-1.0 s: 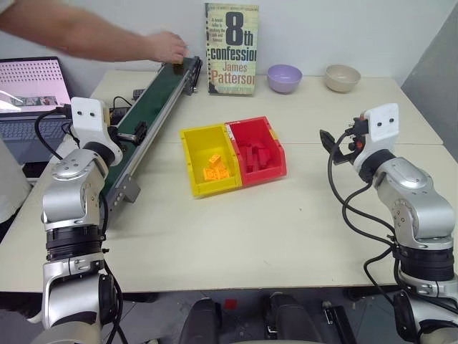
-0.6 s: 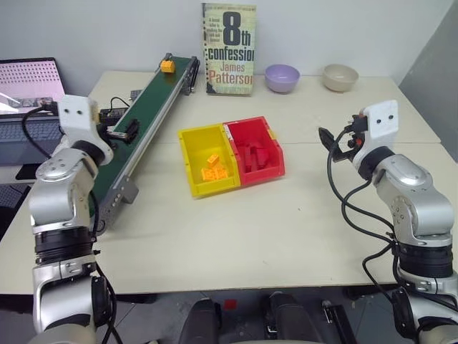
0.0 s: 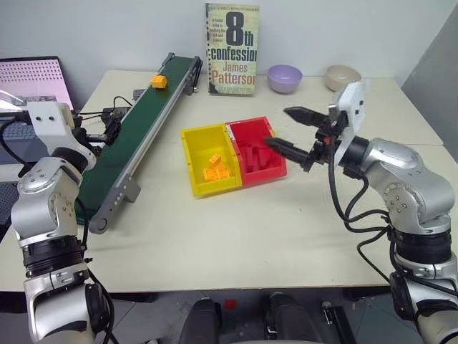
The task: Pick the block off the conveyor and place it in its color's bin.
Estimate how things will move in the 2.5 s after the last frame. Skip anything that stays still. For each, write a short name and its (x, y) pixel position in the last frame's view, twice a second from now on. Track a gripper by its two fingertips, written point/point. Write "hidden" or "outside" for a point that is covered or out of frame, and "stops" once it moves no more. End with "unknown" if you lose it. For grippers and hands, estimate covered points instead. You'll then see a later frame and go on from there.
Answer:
orange toy block: (159, 82) (148, 95) (135, 113) (126, 126) (116, 138) (120, 130)
left gripper: (77, 116)/(116, 120) (87, 128)/(125, 130) (90, 136)/(127, 138) (93, 140)/(125, 140) (96, 143)/(122, 143) (110, 129)/(132, 129)
right gripper: (283, 110)/(263, 140) (268, 127)/(253, 161) (263, 133)/(250, 169) (263, 134)/(251, 170) stops

